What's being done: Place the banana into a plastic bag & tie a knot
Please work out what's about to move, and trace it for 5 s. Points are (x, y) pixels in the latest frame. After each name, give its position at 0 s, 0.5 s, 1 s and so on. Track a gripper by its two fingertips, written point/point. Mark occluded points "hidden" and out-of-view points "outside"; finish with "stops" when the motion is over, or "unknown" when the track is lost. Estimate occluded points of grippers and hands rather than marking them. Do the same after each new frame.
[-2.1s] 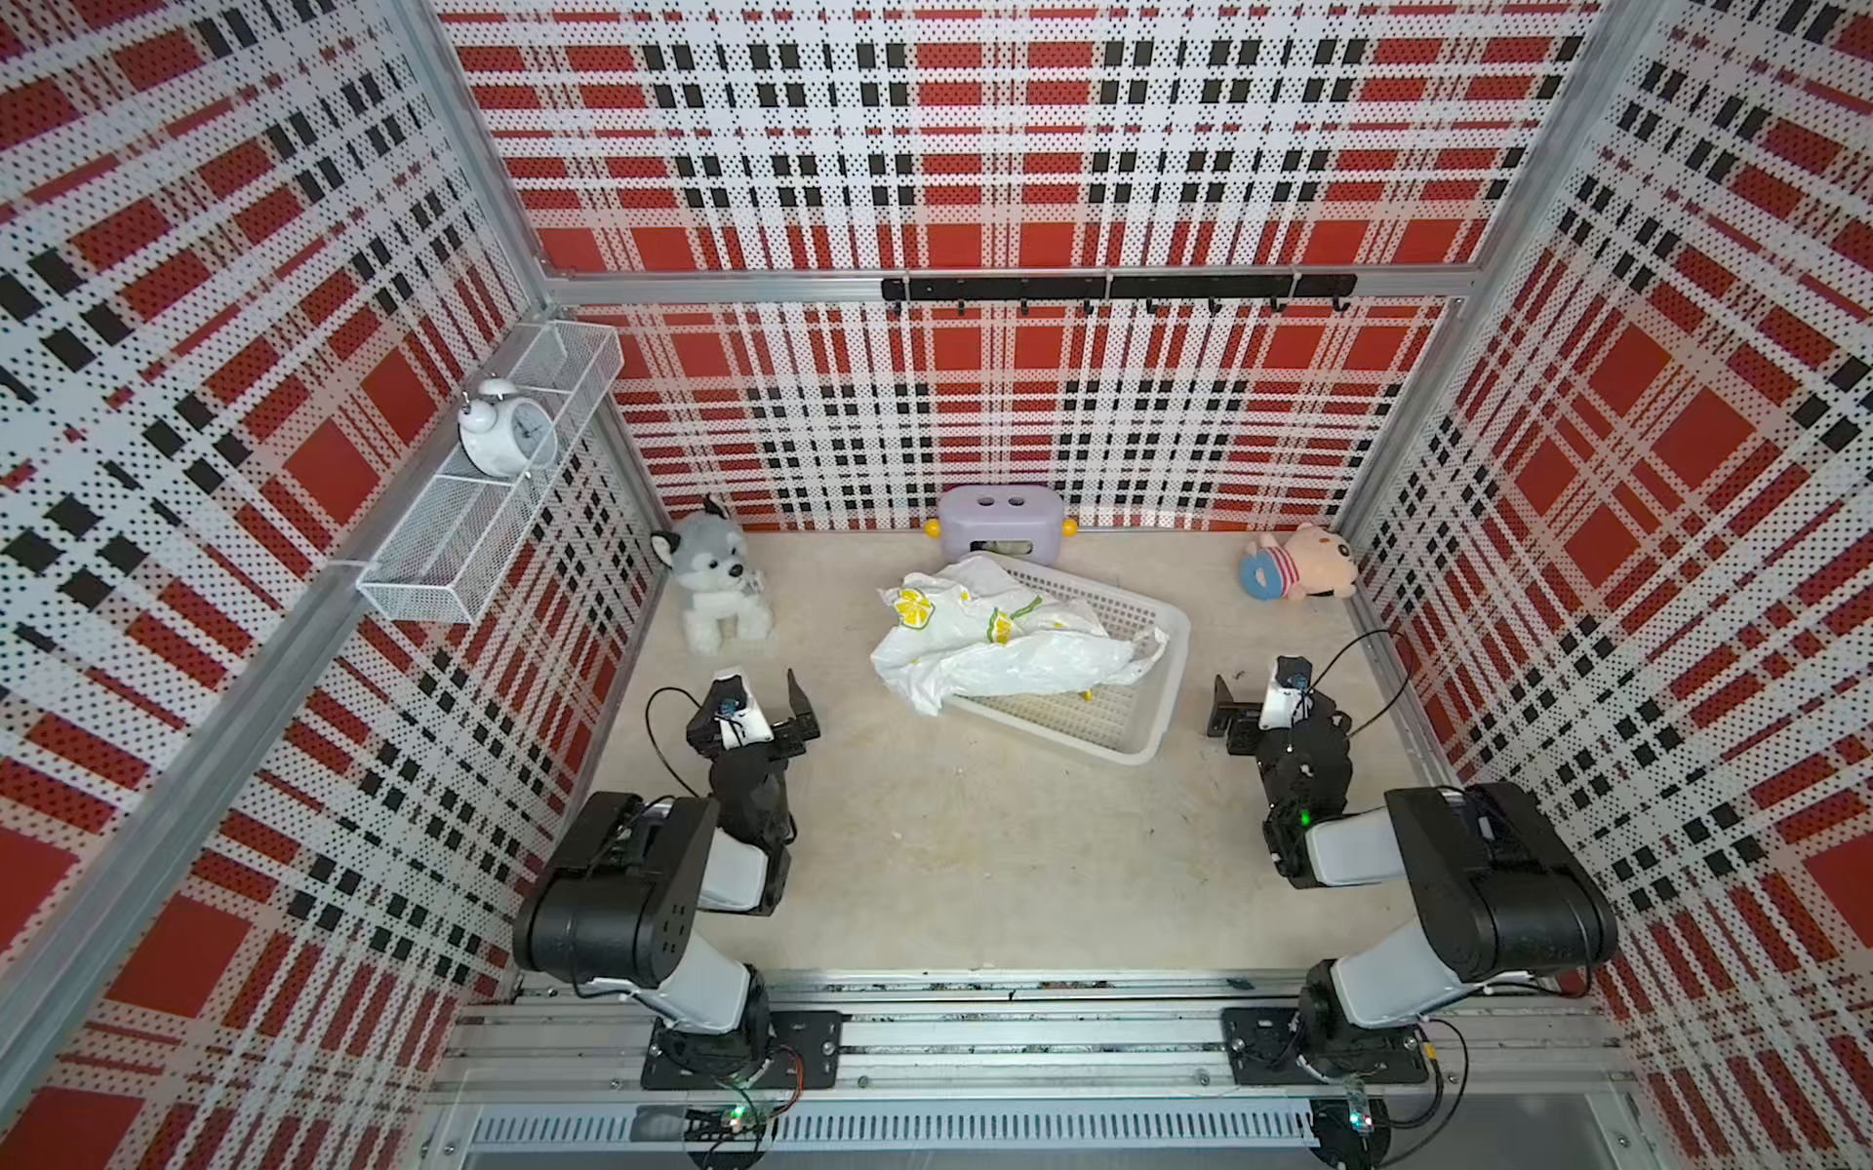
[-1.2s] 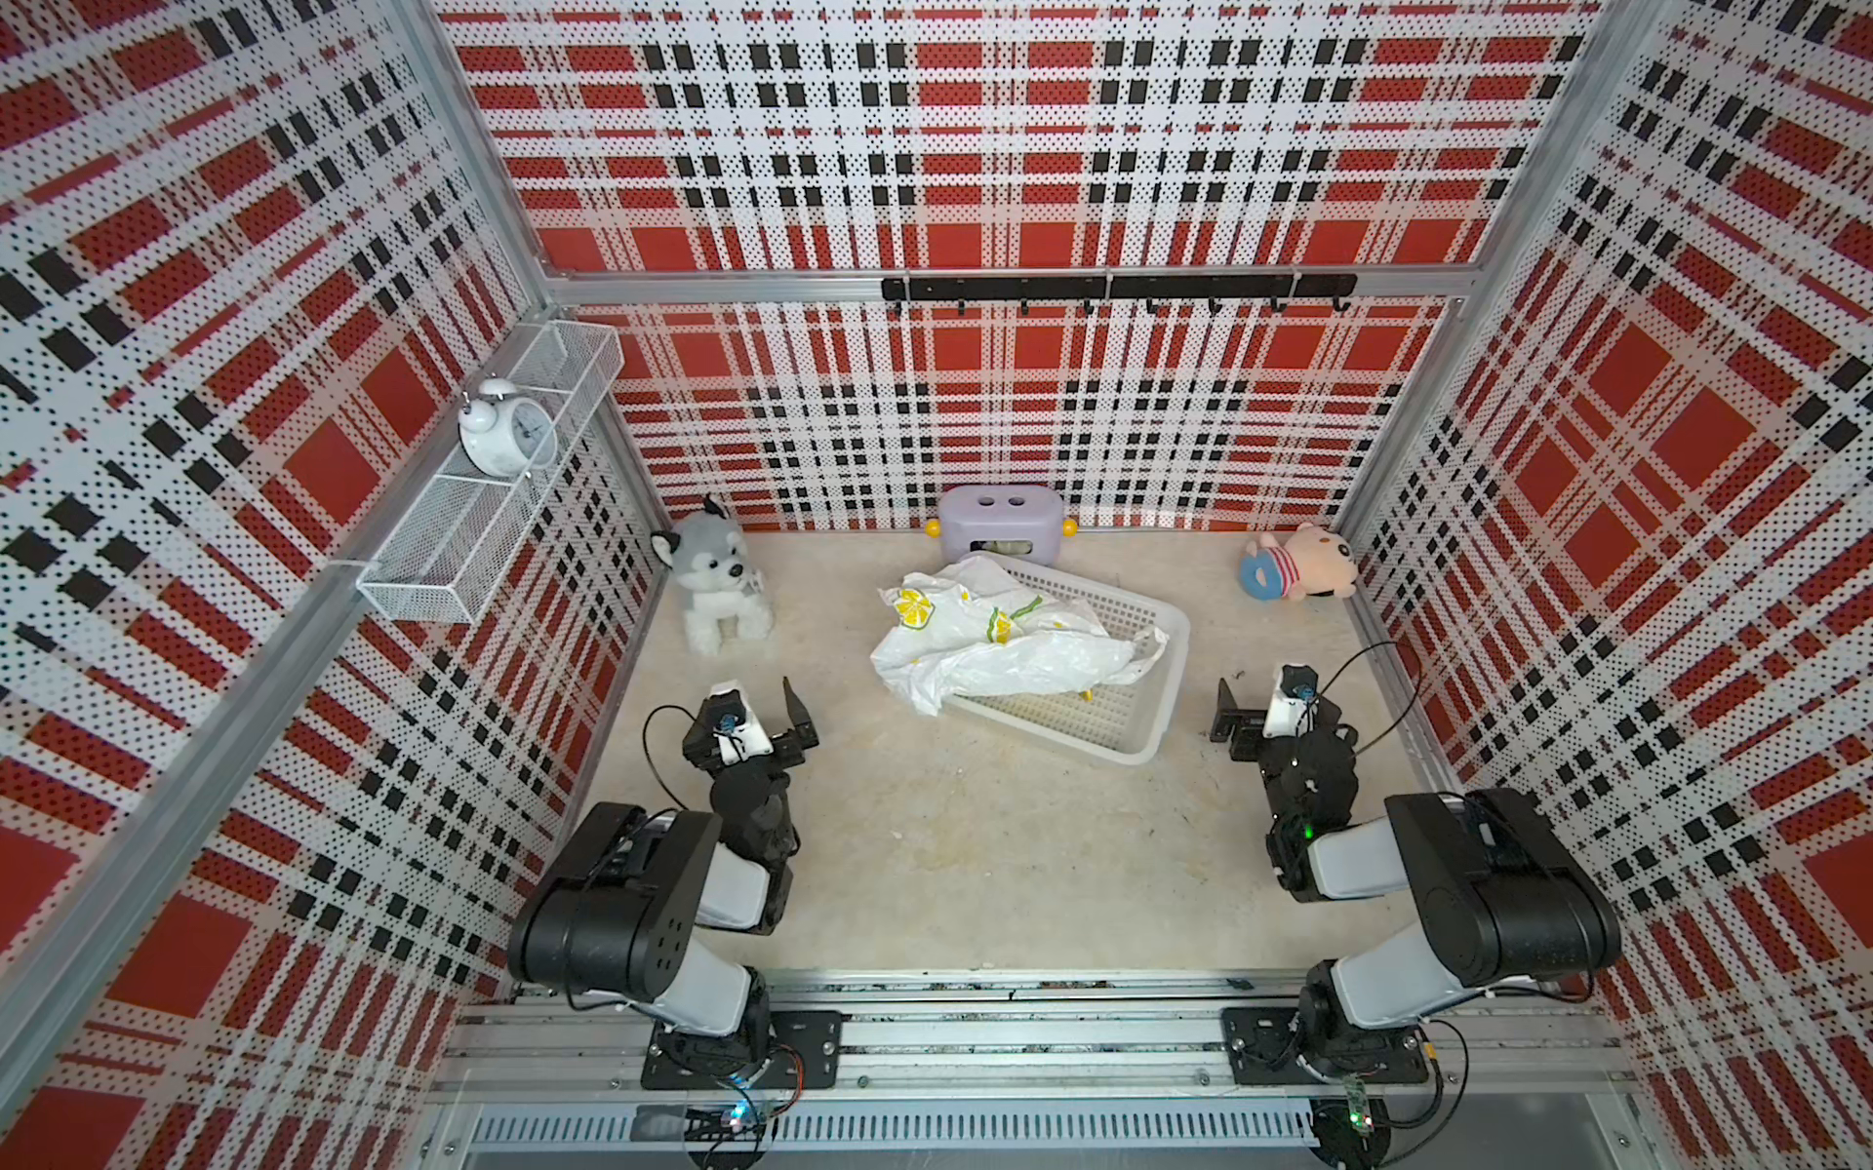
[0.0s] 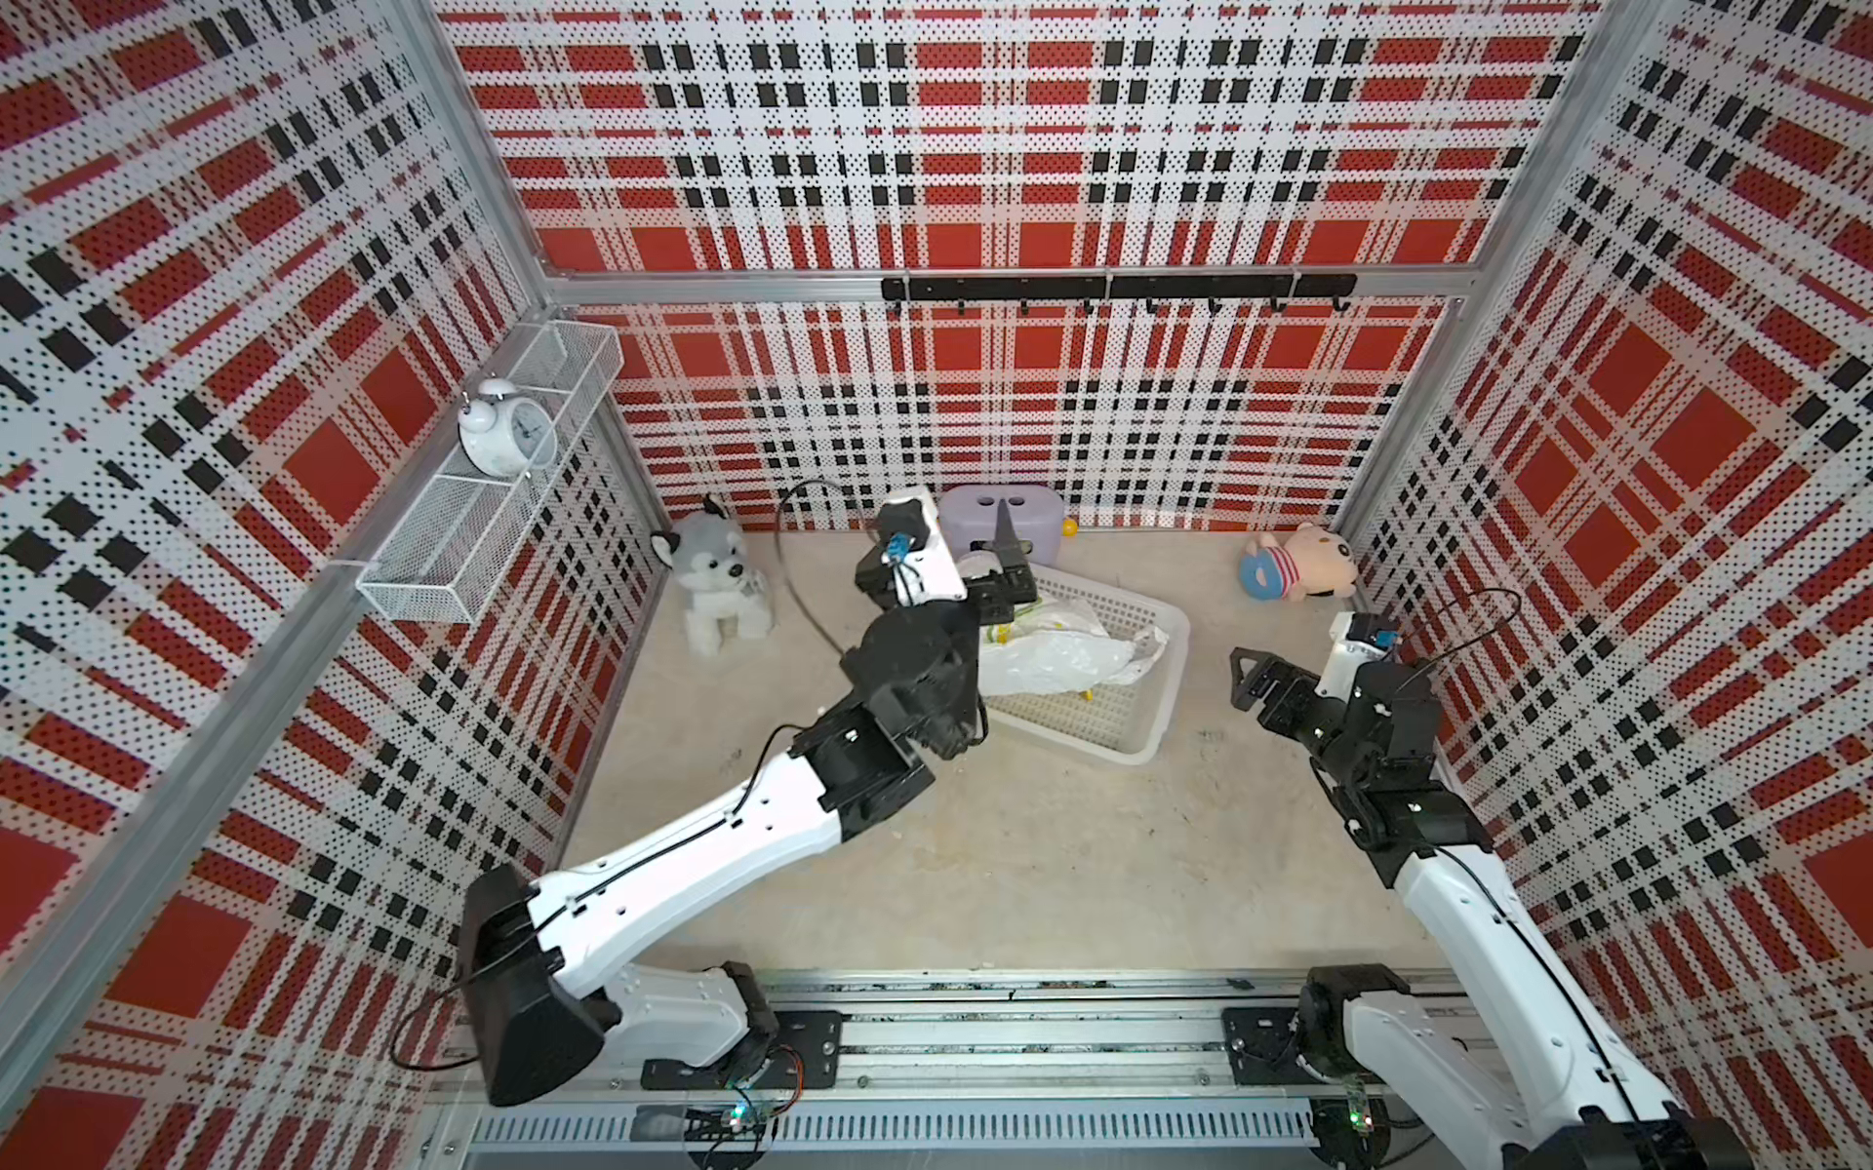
white plastic bag: (998, 638) (998, 638) (998, 638) (996, 638) (989, 637) (965, 637) (932, 667) (903, 707) (893, 720) (890, 725) (939, 744)
robot's left gripper: (911, 524)/(1009, 511) (1102, 564)/(1175, 600) (1110, 589)/(1170, 630) (1108, 604)/(1157, 641) (1096, 638)/(1128, 667) (1110, 600)/(1119, 606) (1018, 563)/(1021, 564) (969, 594)/(971, 595) (973, 605)/(975, 606) (900, 587)/(903, 588) (883, 613)/(961, 630)
robot's right gripper: (1237, 653)/(1300, 680) (1217, 673)/(1276, 701) (1212, 683)/(1271, 711) (1205, 690)/(1263, 718) (1202, 689)/(1259, 717) (1197, 689)/(1253, 717) (1181, 676)/(1235, 699) (1084, 654)/(1121, 651) (1008, 625)/(1038, 616) (1039, 609)/(1042, 610) (1061, 608)/(1063, 610)

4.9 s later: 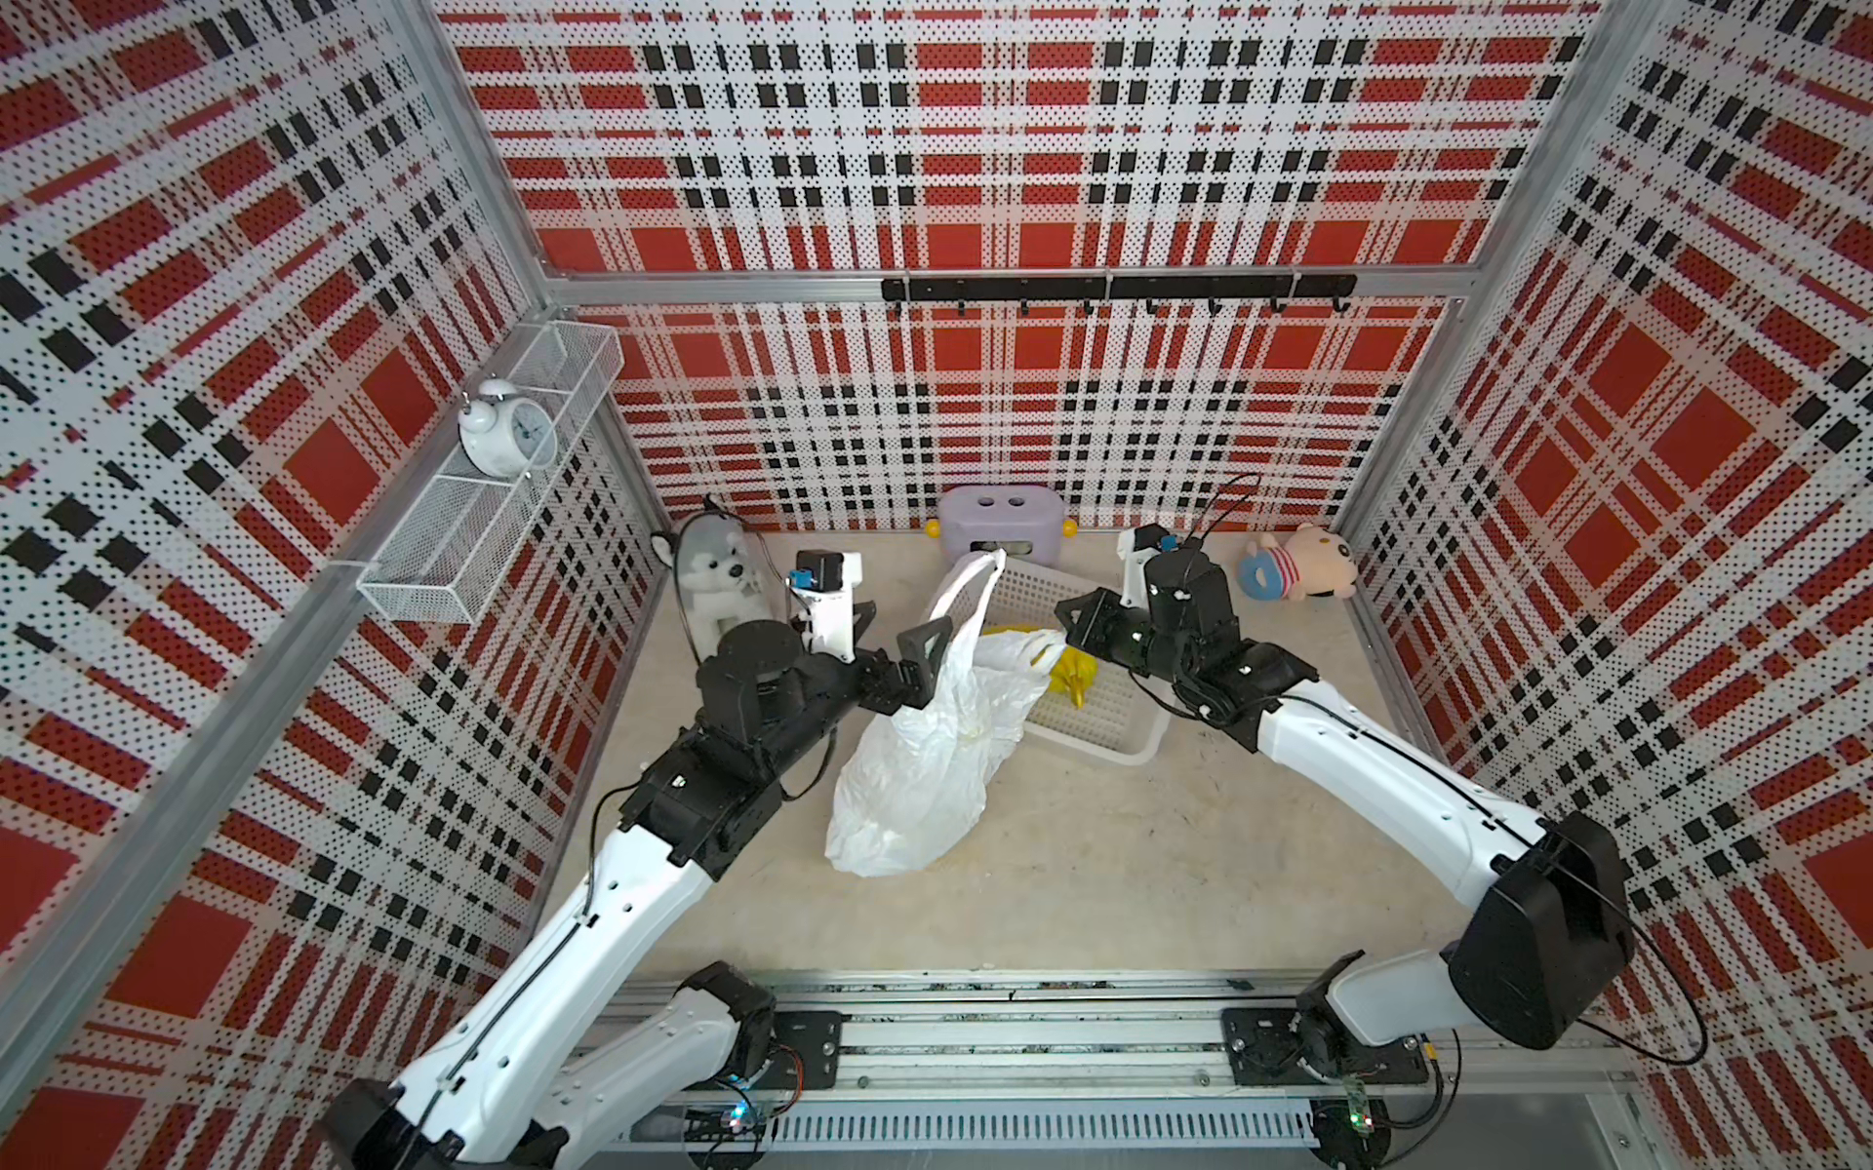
yellow banana bunch: (1033, 664) (1033, 664) (1033, 664) (1033, 664) (1033, 664) (1033, 664) (1021, 655) (1013, 652) (1097, 559) (1030, 625) (1013, 635)
white plastic bag: (936, 740) (948, 760) (942, 740) (918, 716) (876, 711) (866, 706) (901, 731) (922, 740) stops
robot's left gripper: (876, 608)/(949, 624) (903, 622)/(997, 641) (946, 641)/(1043, 652) (860, 611)/(863, 610) (823, 601)/(825, 600) (837, 596)/(840, 596) (874, 619)/(876, 620) (901, 635)/(903, 635) stops
robot's right gripper: (1059, 606)/(1062, 608) (1051, 604)/(1054, 606) (1046, 607)/(1048, 609) (1048, 626)/(1050, 628) (1041, 610)/(1098, 618) (1066, 643)/(1126, 640) (1047, 689)/(1097, 682) (1071, 676)/(1078, 675) (1149, 612)/(1158, 611) (1102, 666)/(1111, 662) (1107, 664)/(1117, 662)

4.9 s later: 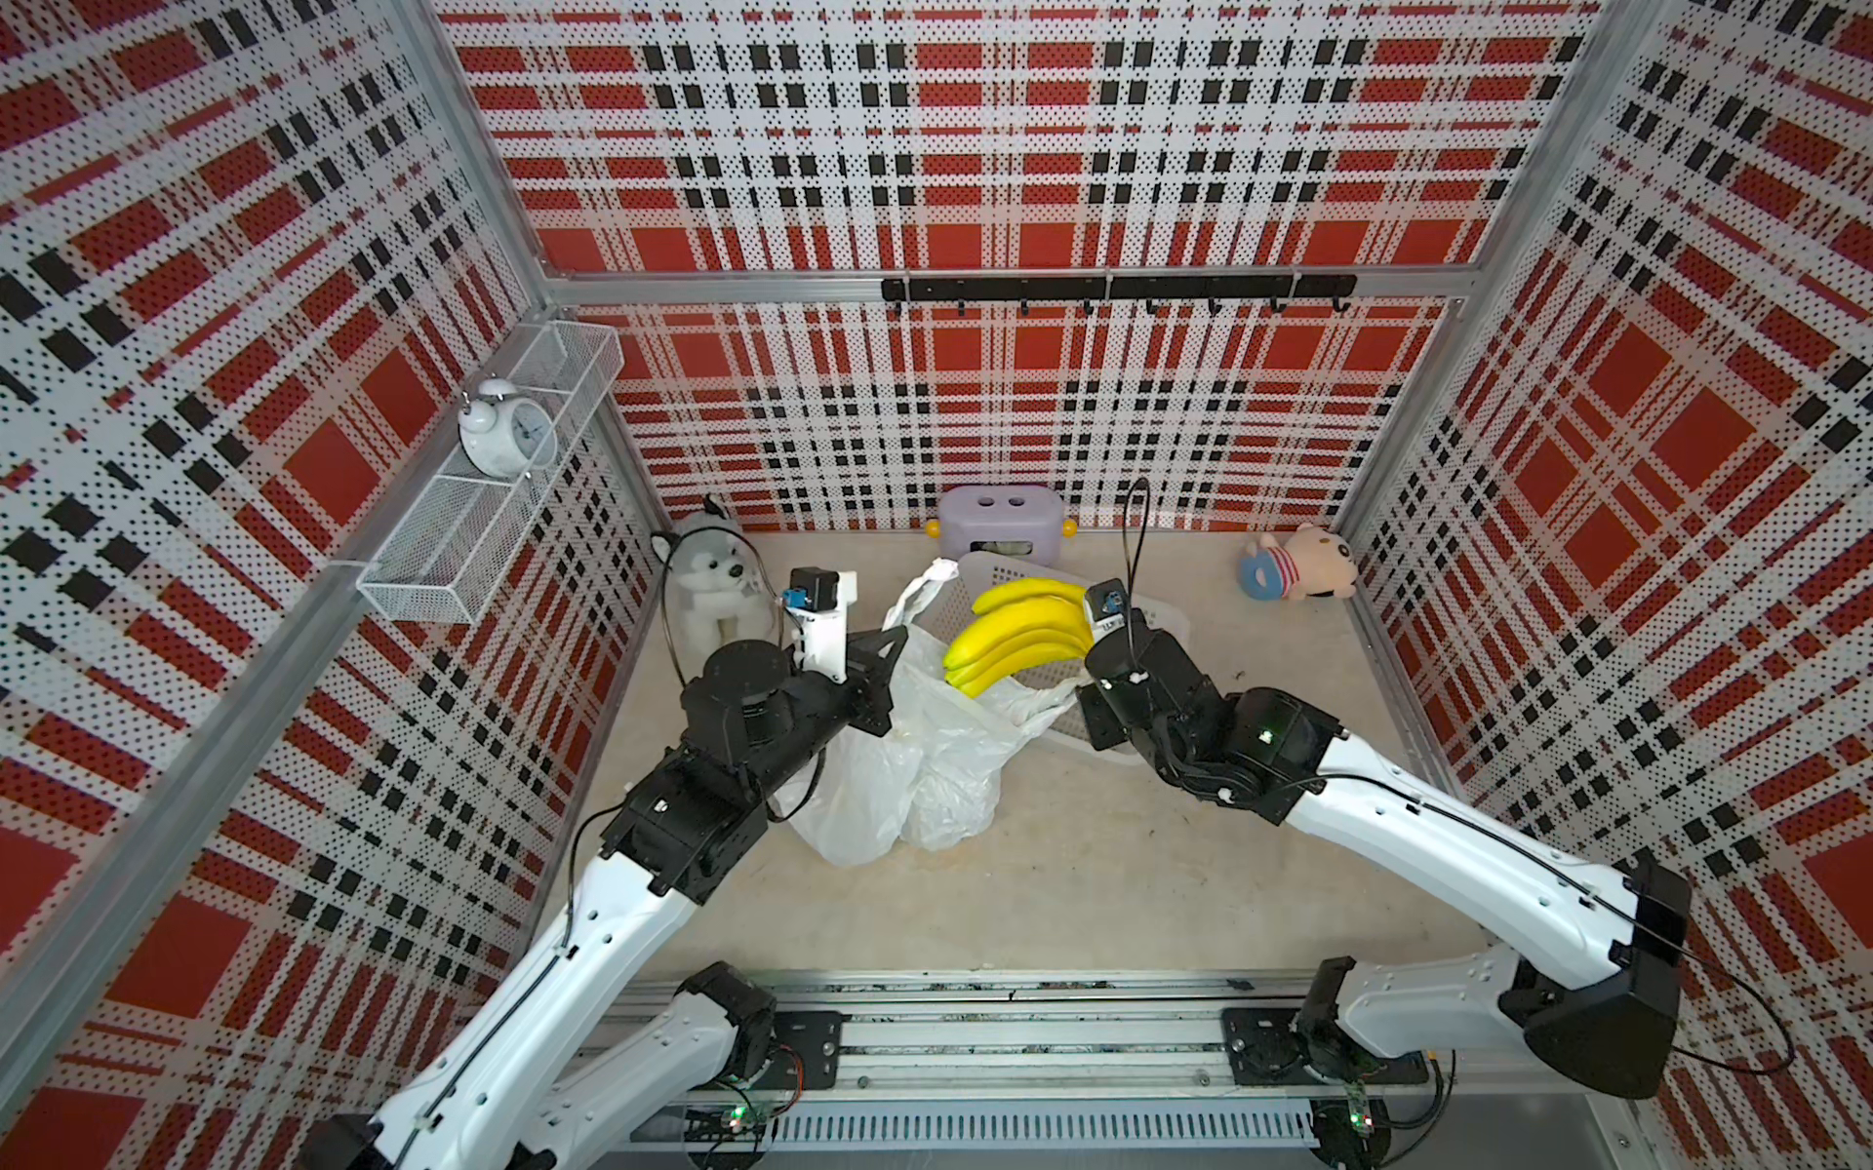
yellow banana bunch: (1018, 632) (992, 646) (1003, 636) (991, 652) (972, 665) (952, 695) (943, 712) (977, 702) (980, 722) (966, 740) (972, 743)
white plastic bag: (916, 743) (907, 743) (893, 743) (876, 750) (858, 761) (843, 782) (833, 800) (886, 790) (869, 819) (834, 801) (832, 809)
robot's left gripper: (902, 632)/(904, 632) (901, 630)/(903, 630) (902, 629)/(904, 630) (905, 629)/(907, 630) (905, 629)/(907, 630) (906, 628)/(908, 628) (918, 630)/(920, 631) (963, 651)/(964, 652) (956, 686)/(957, 686) (973, 687)/(974, 687) (953, 668)/(1000, 674)
robot's right gripper: (1100, 667)/(1110, 663) (1077, 679)/(1087, 675) (1087, 662)/(1097, 658) (1067, 674)/(1077, 669) (1032, 692)/(1039, 685) (1014, 709)/(1021, 702) (990, 719)/(995, 710) (1041, 697)/(1046, 688) (1043, 726)/(1050, 719) (1016, 759)/(1024, 754) (1020, 780)/(1028, 776)

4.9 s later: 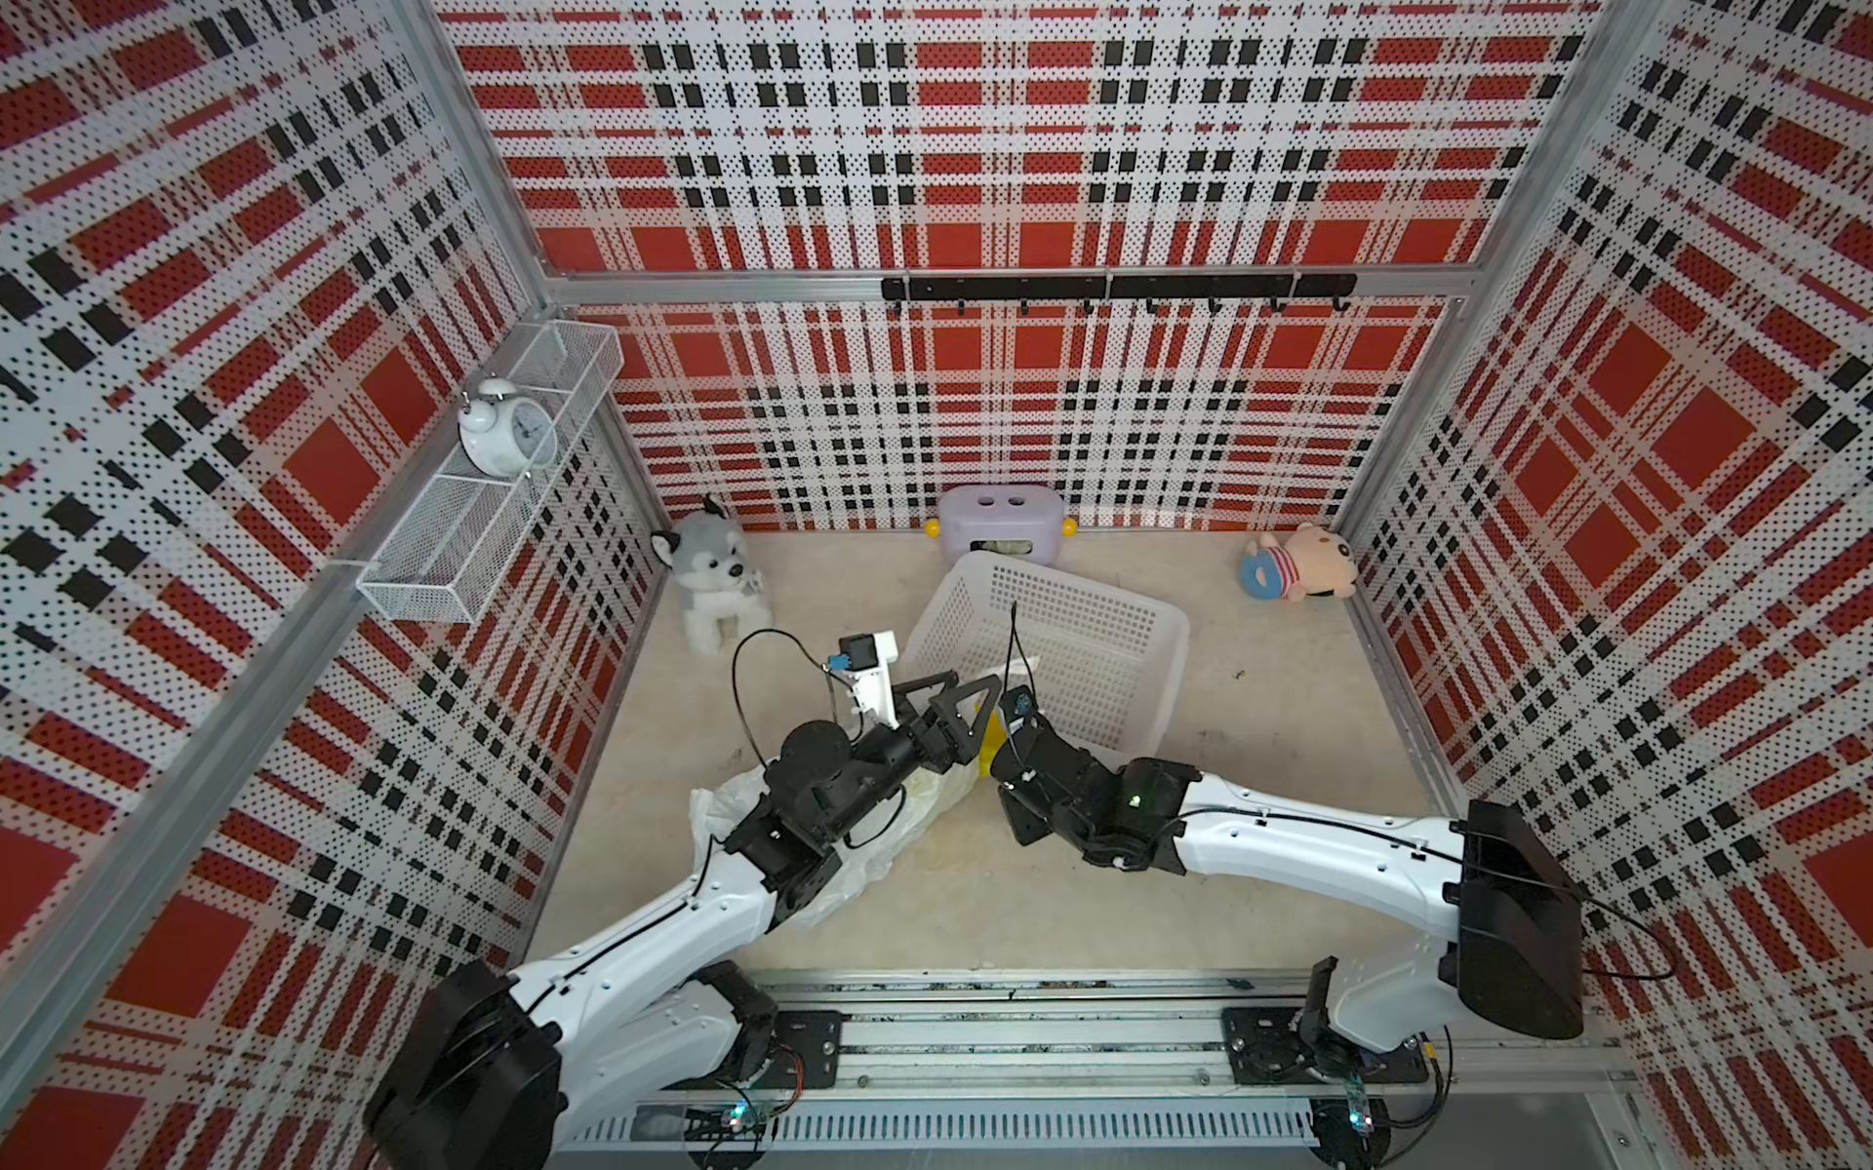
white plastic bag: (831, 807) (837, 822) (824, 827) (827, 813) (833, 770) (821, 801) (807, 843) stops
white perforated basket: (1057, 658) (1057, 658) (1057, 658) (1057, 658) (1057, 658) (1052, 654) (1050, 647) (1079, 618) (1138, 617) stops
robot's left gripper: (955, 676)/(998, 682) (946, 616)/(1017, 621) (951, 658)/(1018, 670) (991, 683)/(1014, 690) (1018, 634)/(1020, 634) (990, 662)/(991, 662) (968, 704)/(969, 705) (967, 713)/(968, 713) (983, 666)/(985, 667) (965, 646)/(967, 646) (966, 653)/(968, 653)
robot's right gripper: (1017, 779)/(1025, 775) (1016, 770)/(1025, 766) (1015, 768)/(1023, 763) (1019, 764)/(1027, 759) (1007, 755)/(1015, 749) (969, 767)/(996, 738) (992, 756)/(1027, 732) (1015, 719)/(1046, 715) (1058, 656)/(1100, 657) (1009, 791)/(1058, 766) (1003, 811)/(1051, 793)

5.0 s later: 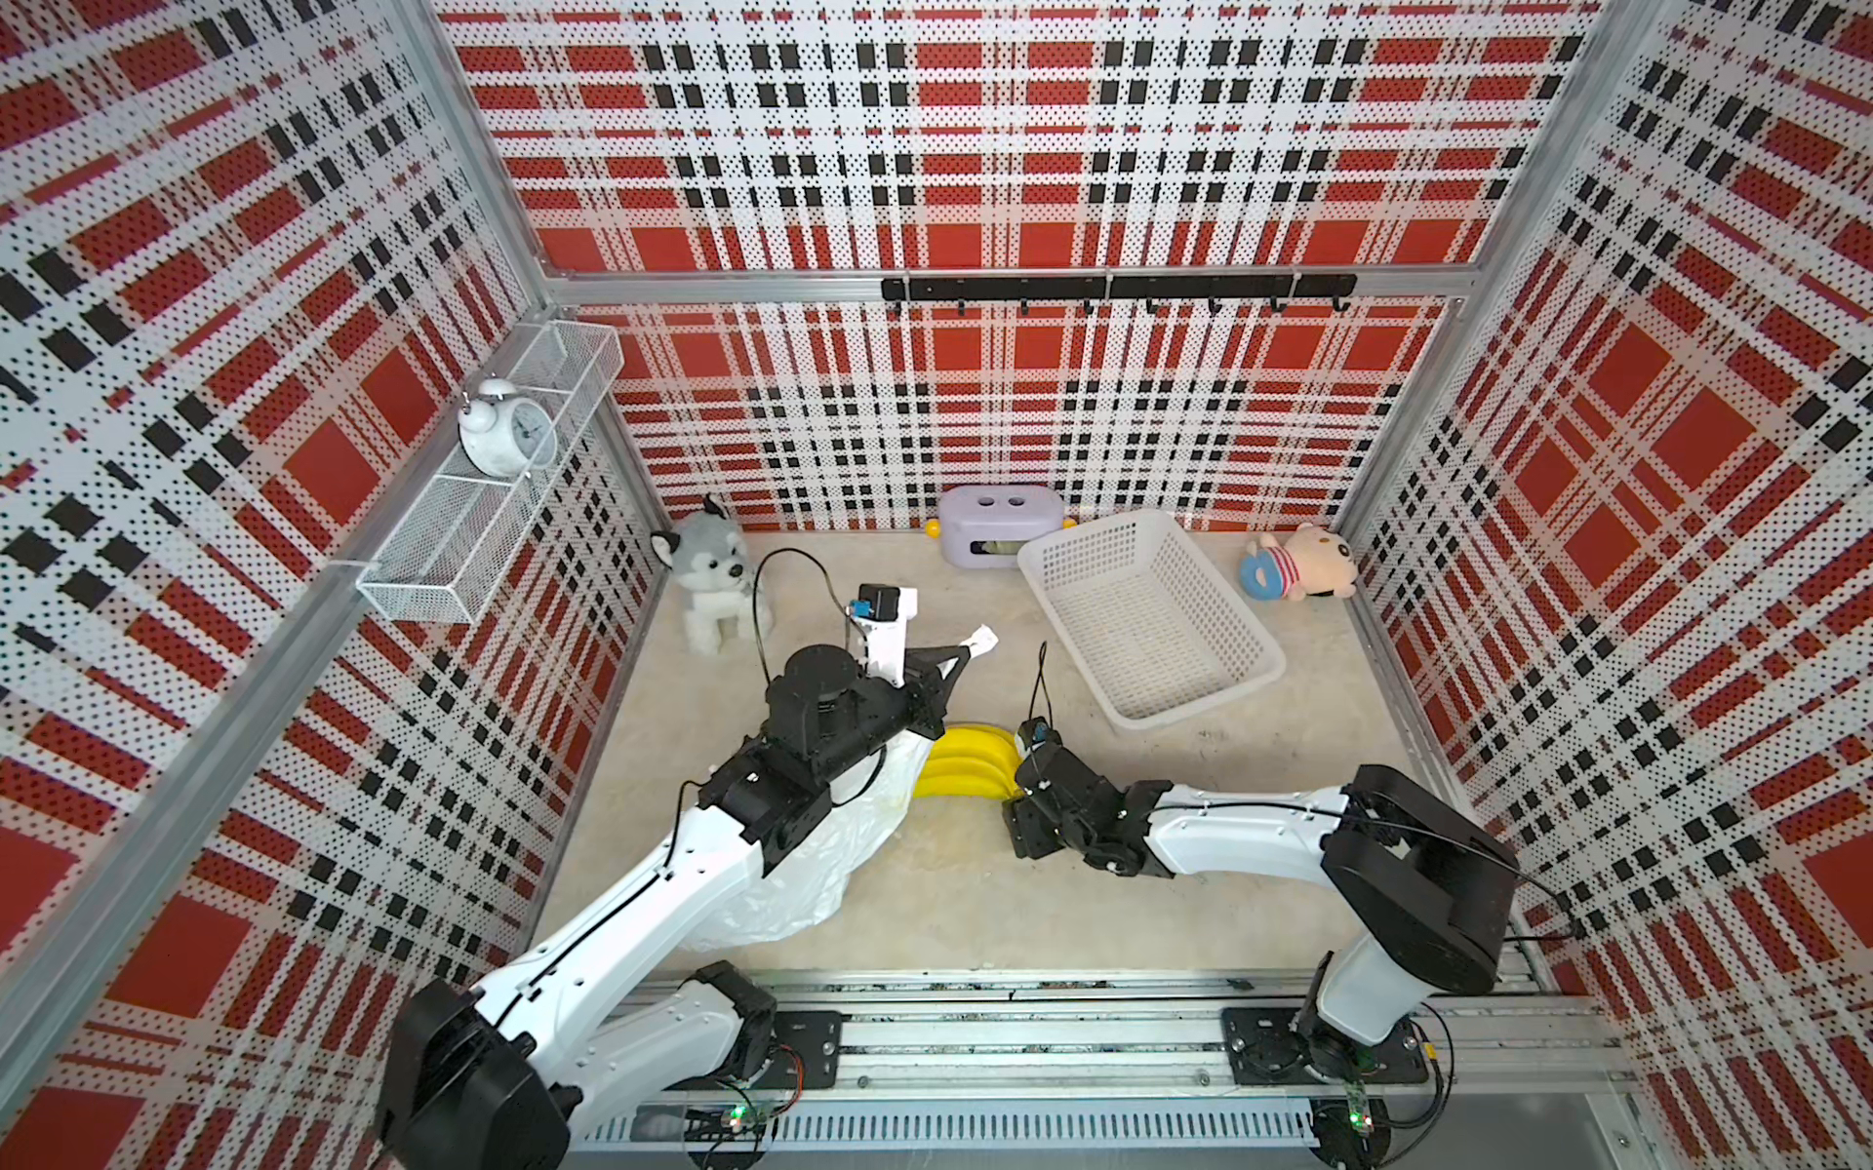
yellow banana bunch: (966, 766) (966, 760) (1087, 687) (1116, 670) (1083, 690) (1068, 687) (1050, 691) (1016, 722) (972, 750) (942, 769) (991, 804)
white plastic bag: (799, 837) (784, 819) (889, 773) (924, 757) (913, 760) (916, 762) (918, 767) (905, 782) (862, 790) (837, 799) (877, 827)
robot's left gripper: (966, 653)/(968, 653) (967, 636)/(968, 637) (1009, 651)/(1010, 653) (1021, 678)/(1021, 680) (1020, 672)/(1020, 673) (1019, 670)/(1020, 672) (1017, 653)/(1018, 654) (1019, 638)/(1020, 640) (1022, 642)/(1022, 643) (1014, 657)/(1014, 658) (1025, 676)/(1025, 676)
robot's right gripper: (1006, 816)/(1054, 797) (1029, 764)/(1037, 761) (1167, 689)/(1178, 688) (1224, 691)/(1236, 689) (1155, 711)/(1166, 708) (1157, 685)/(1169, 682) (1120, 716)/(1131, 712) (1065, 745)/(1075, 740) (1009, 753)/(1017, 746) (963, 795)/(983, 752) (996, 778)/(1030, 731)

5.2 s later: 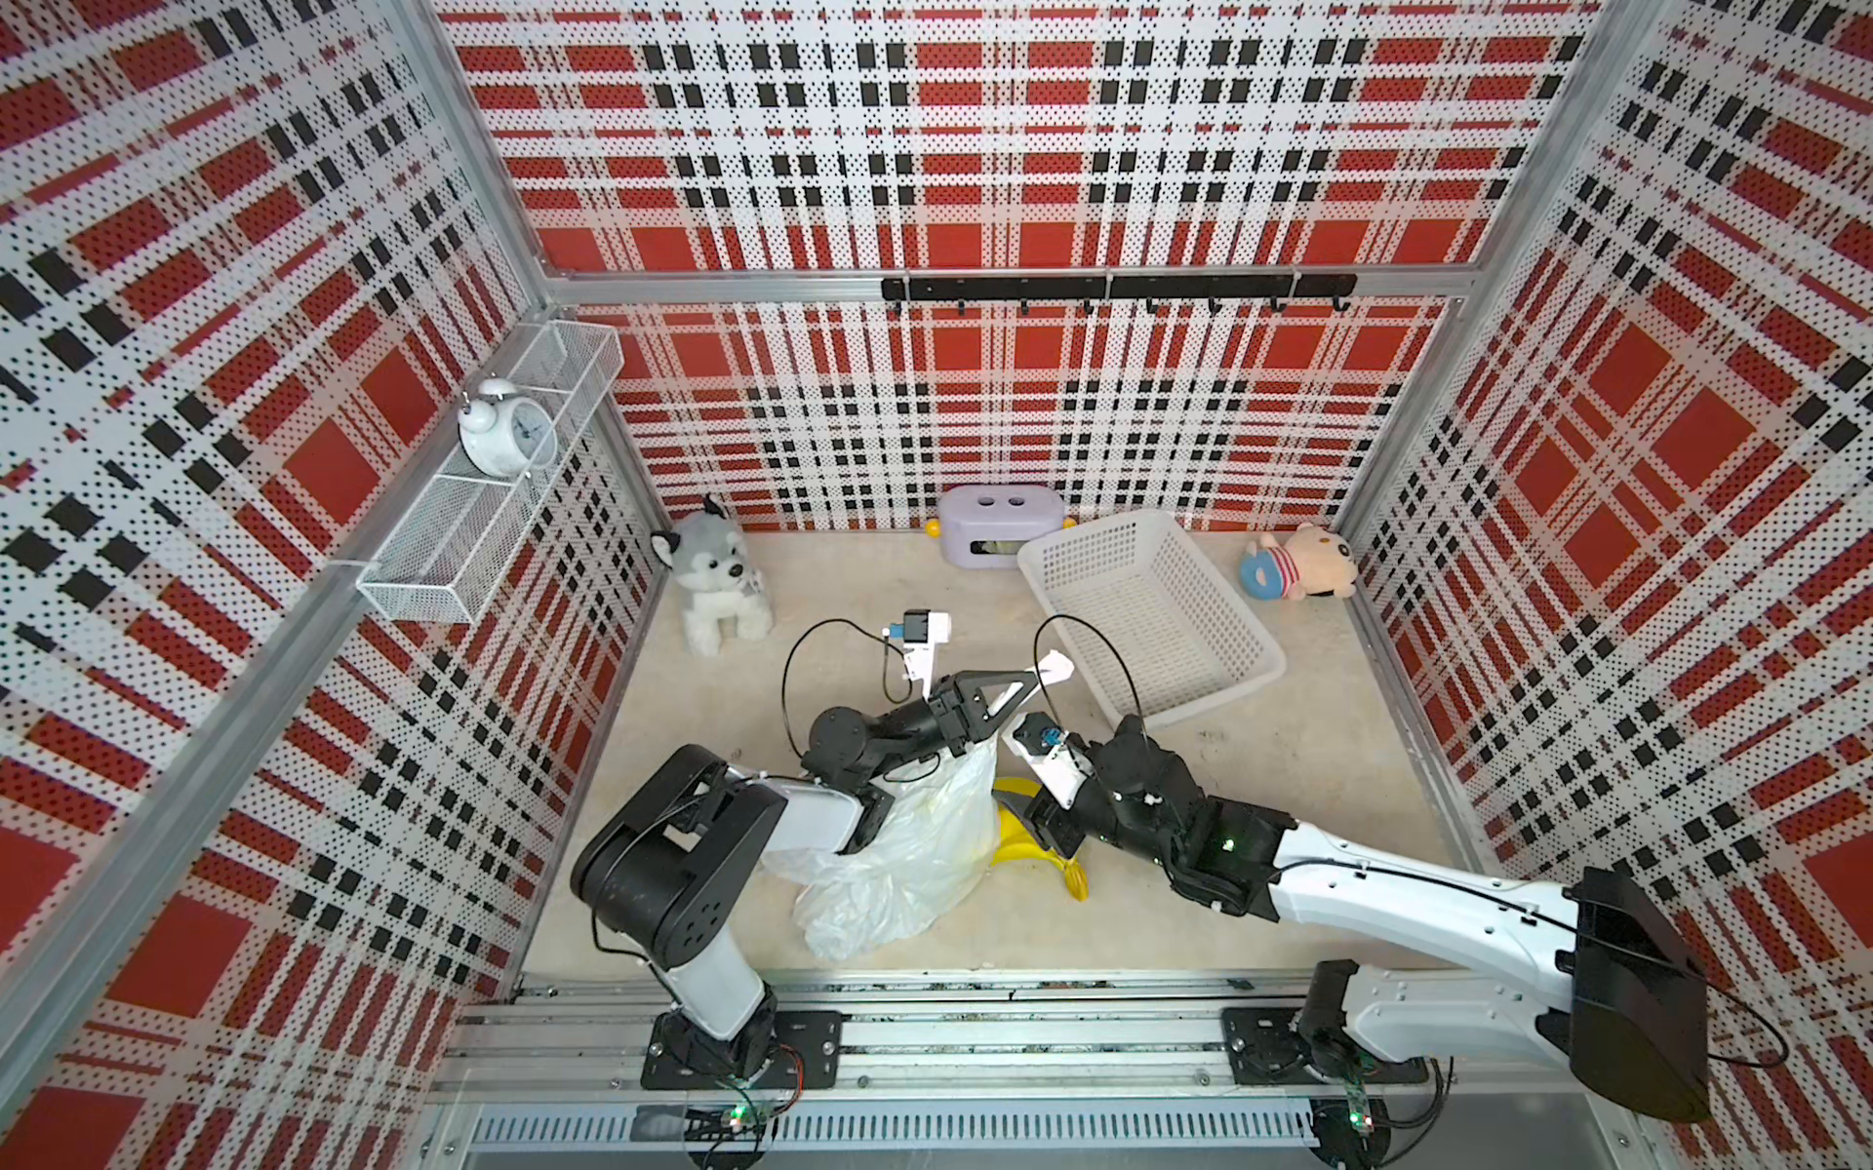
yellow banana bunch: (1016, 831) (1016, 837) (1062, 734) (1109, 631) (1166, 623) (1145, 636) (1141, 635) (1089, 629) (1065, 679) (1051, 702) (1016, 725)
white plastic bag: (893, 842) (887, 848) (942, 770) (996, 692) (1020, 689) (1001, 697) (989, 702) (1004, 711) (998, 734) stops
robot's left gripper: (1033, 678)/(1033, 678) (1031, 677)/(1034, 680) (1034, 666)/(1039, 669) (1044, 578)/(1049, 585) (1022, 723)/(1027, 727) (990, 703)/(994, 706) (989, 682)/(992, 685) (976, 658)/(978, 662) (949, 638)/(950, 641) (943, 627)/(943, 629) (940, 620)/(940, 623)
robot's right gripper: (996, 790)/(1028, 748) (1057, 820)/(1113, 795) (1050, 869)/(1075, 857) (1148, 688)/(1157, 687) (1216, 690)/(1227, 690) (1191, 695)/(1201, 694) (1205, 670)/(1218, 669) (1161, 649)/(1172, 647) (1132, 691)/(1143, 689) (1118, 708)/(1128, 705) (1067, 723)/(1073, 719)

